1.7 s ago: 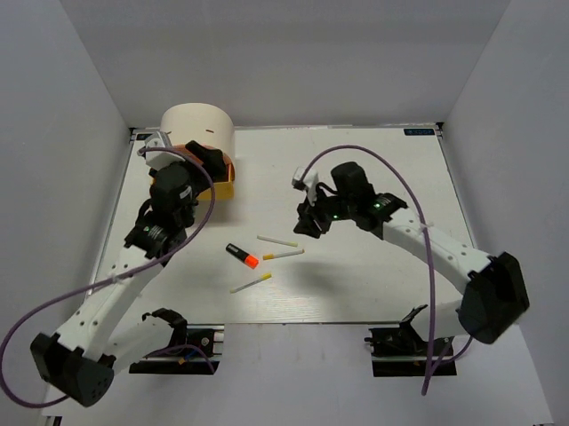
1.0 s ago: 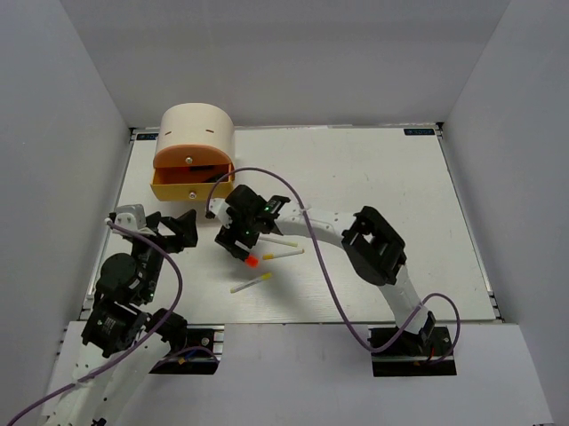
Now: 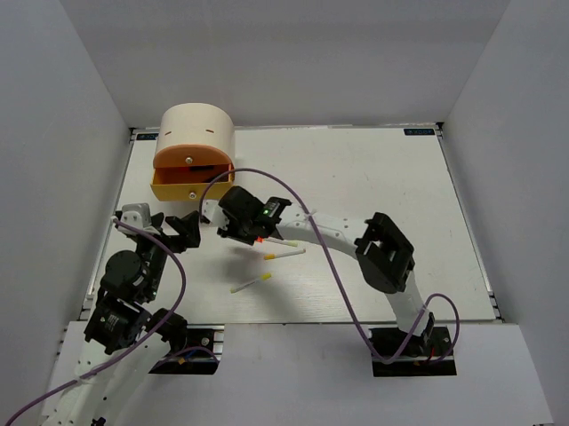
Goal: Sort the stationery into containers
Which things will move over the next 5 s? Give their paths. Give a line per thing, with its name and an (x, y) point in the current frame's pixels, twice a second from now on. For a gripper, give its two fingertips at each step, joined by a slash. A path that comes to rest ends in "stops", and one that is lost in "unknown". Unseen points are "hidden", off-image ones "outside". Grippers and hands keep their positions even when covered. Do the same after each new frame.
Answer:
black highlighter with orange cap: (246, 233) hidden hidden hidden hidden (204, 171) (204, 171) (204, 171) hidden hidden hidden
robot's left gripper: (164, 212)/(196, 210) (161, 213)/(193, 211) (160, 213)/(192, 211) (161, 213)/(193, 211) (172, 211)/(199, 210) (212, 218)/(233, 215) (197, 211)/(219, 203) (181, 206)/(203, 196) (178, 195)/(199, 186) (179, 188)/(198, 179) (181, 186)/(198, 176)
robot's right gripper: (241, 237)/(243, 229) (220, 187)/(223, 179) (198, 165)/(199, 156) (202, 169)/(204, 156) (209, 167)/(209, 167) (279, 183)/(284, 176) (301, 220)/(305, 212) stops

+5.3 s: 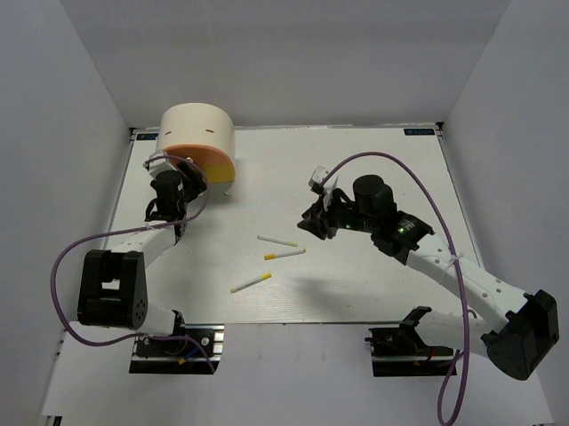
cream rounded drawer organizer: (195, 149) (195, 149) (195, 149) (195, 149) (195, 149) (195, 148) (196, 147) (196, 147) (195, 149) (195, 157) (195, 165)
yellow drawer: (195, 172) (195, 172) (195, 172) (195, 172) (195, 172) (195, 171) (196, 170) (196, 170) (196, 172) (196, 181) (196, 190)
grey-green drawer: (197, 186) (197, 186) (197, 186) (197, 186) (197, 186) (198, 185) (198, 185) (198, 185) (198, 186) (198, 195) (198, 203)
robot's left gripper: (181, 186)/(198, 176) (182, 203)/(198, 193) (190, 207)/(201, 198) (194, 205)/(201, 197) (192, 200)/(198, 192) (193, 194)/(198, 187) (196, 190)/(199, 186) (197, 192)/(201, 187) (199, 191)/(201, 187) (200, 205)/(202, 202) (198, 209)/(200, 205)

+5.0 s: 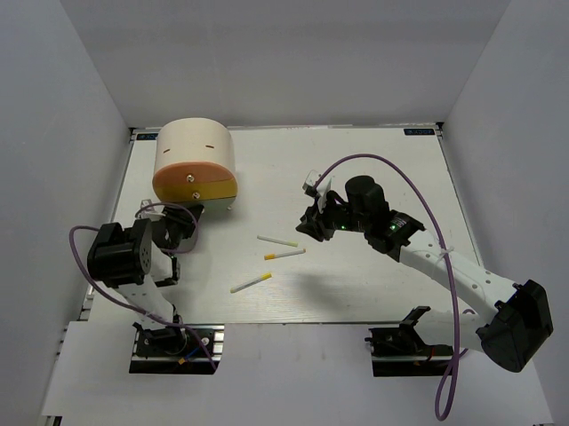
robot's left gripper: (198, 209)/(200, 206) (196, 208)/(198, 204) (195, 216)/(198, 213) (195, 217)/(197, 213) (195, 217)/(198, 213) (195, 219)/(198, 216) (196, 224)/(199, 221) (196, 235)/(204, 226) (192, 238)/(205, 224) (189, 240)/(204, 226) (188, 227)/(206, 217)
robot's right gripper: (296, 227)/(300, 219) (296, 227)/(300, 219) (295, 229)/(299, 220) (255, 221)/(255, 220) (218, 207)/(218, 206) (206, 201)/(206, 199) (202, 199)/(202, 197) (209, 202)/(209, 199) (223, 198)/(224, 191) (245, 215)/(247, 199) (272, 243)/(273, 221)

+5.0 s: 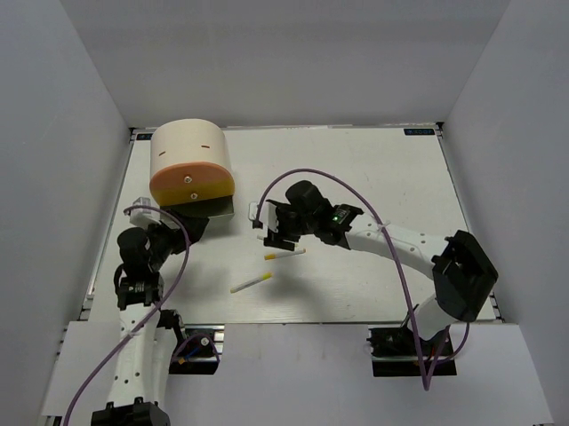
white pen with pale yellow cap: (277, 241) (277, 241) (278, 241) (273, 236) (238, 220) (205, 205) (199, 207) (193, 209) (197, 212) stops
robot's left gripper: (188, 228)/(206, 219) (184, 218)/(208, 220) (183, 219)/(208, 223) (183, 220)/(208, 224) (177, 221)/(204, 226) (174, 221)/(202, 226) (174, 221)/(202, 226) (177, 221)/(204, 227) (193, 218)/(215, 224) (202, 212)/(221, 215) (251, 231)/(272, 238)
robot's right gripper: (270, 241)/(271, 219) (274, 247)/(276, 228) (273, 245)/(275, 230) (277, 241)/(277, 241) (239, 206)/(239, 206) (204, 205)/(204, 205) (205, 214)/(204, 207) (218, 217)/(217, 212) (272, 229)/(277, 214) (298, 228)/(305, 213) (308, 217)/(310, 213)

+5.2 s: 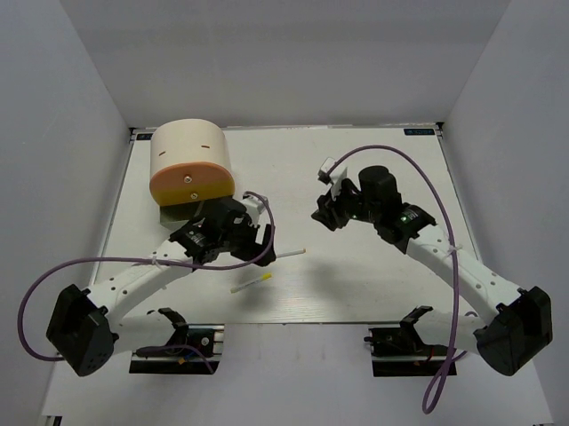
white pen with bright yellow cap: (251, 283) (251, 283) (251, 283) (251, 283) (240, 264) (228, 244) (217, 226) (209, 214) (203, 205) hidden hidden
robot's left gripper: (250, 247)/(274, 256) (251, 266)/(271, 278) (254, 268)/(268, 276) (255, 275)/(264, 281) (261, 276)/(264, 278) (251, 230)/(254, 230) (203, 223)/(204, 221) (197, 215)/(198, 213) (191, 205)/(192, 203) (192, 201)/(192, 198) (191, 210)/(194, 199)
robot's right gripper: (311, 215)/(319, 204) (318, 211)/(329, 198) stops

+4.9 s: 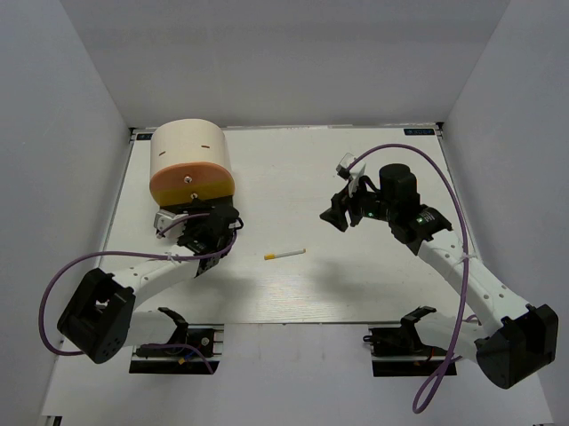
white pen with amber cap: (284, 254) (284, 254) (284, 254) (284, 254) (284, 253) (269, 237) (233, 212) (209, 205) (206, 211) hidden hidden
robot's left gripper: (191, 209)/(194, 199) (195, 209)/(202, 191) (215, 207)/(242, 201) (180, 216)/(210, 217) (172, 220)/(203, 222) (173, 221)/(204, 224) (168, 223)/(199, 229) (172, 222)/(203, 230) stops
robot's right gripper: (320, 214)/(331, 200) (315, 232)/(325, 209) (302, 257)/(301, 233) (284, 255)/(283, 242) (278, 259)/(277, 247) (273, 251)/(273, 251) (216, 195)/(216, 195) (200, 210)/(200, 210) (201, 216)/(198, 205) (205, 226)/(205, 226) (205, 221)/(205, 221)

